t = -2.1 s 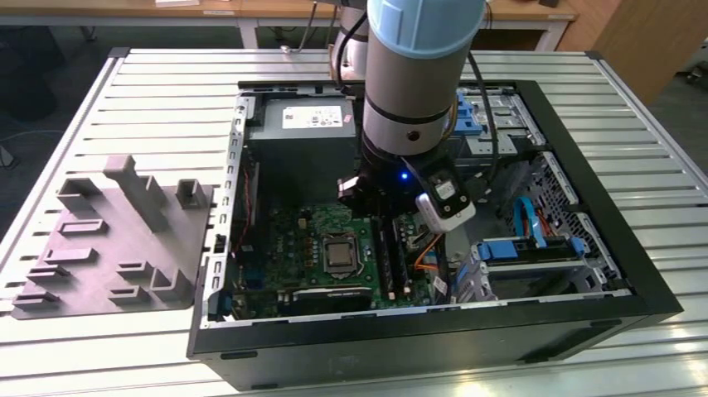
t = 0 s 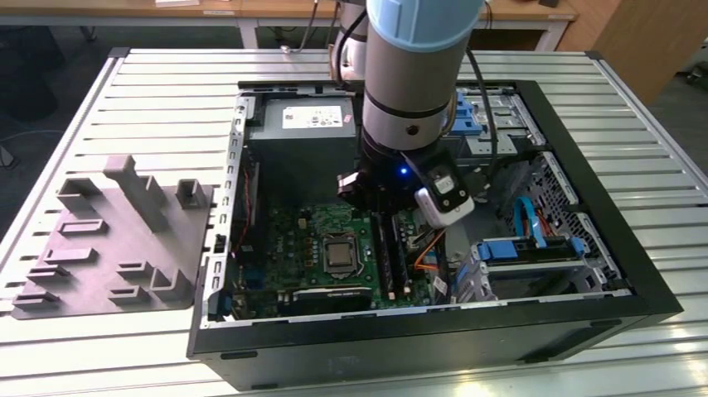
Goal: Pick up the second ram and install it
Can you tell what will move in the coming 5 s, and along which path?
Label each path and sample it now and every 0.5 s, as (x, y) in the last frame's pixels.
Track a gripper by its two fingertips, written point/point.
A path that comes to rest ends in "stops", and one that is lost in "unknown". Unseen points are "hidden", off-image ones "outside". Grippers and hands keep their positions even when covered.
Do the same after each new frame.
gripper: (394, 230)/(393, 230) (393, 224)/(392, 224) (392, 219)/(391, 219) stops

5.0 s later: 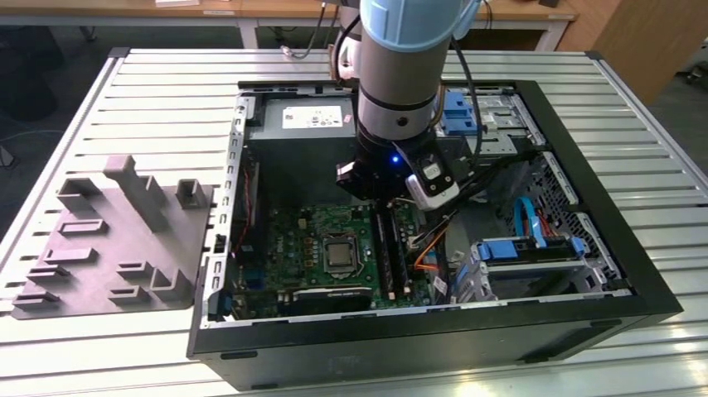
gripper: (389, 218)/(389, 218) (389, 218)/(389, 218) (389, 215)/(389, 215) (390, 211)/(390, 211) (391, 209)/(390, 209) (391, 209)/(390, 209) (391, 214)/(391, 214) (393, 222)/(392, 222) (394, 231)/(394, 231) (396, 239)/(395, 239) (396, 244)/(396, 244)

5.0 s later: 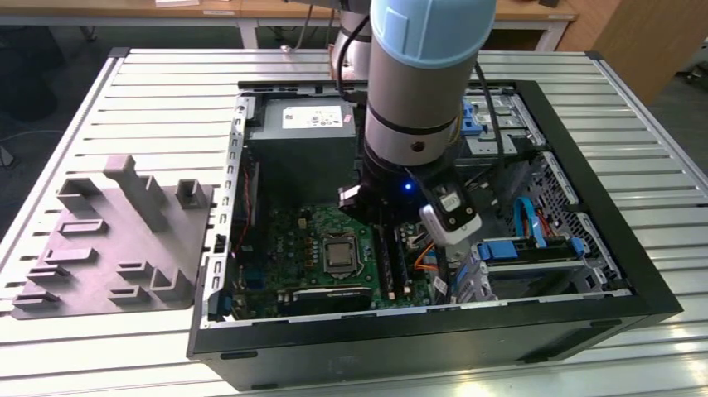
gripper: (396, 244)/(396, 244) (396, 248)/(396, 248) (397, 253)/(396, 253) (397, 257)/(397, 257) (398, 257)/(397, 257) (399, 258)/(398, 258) stops

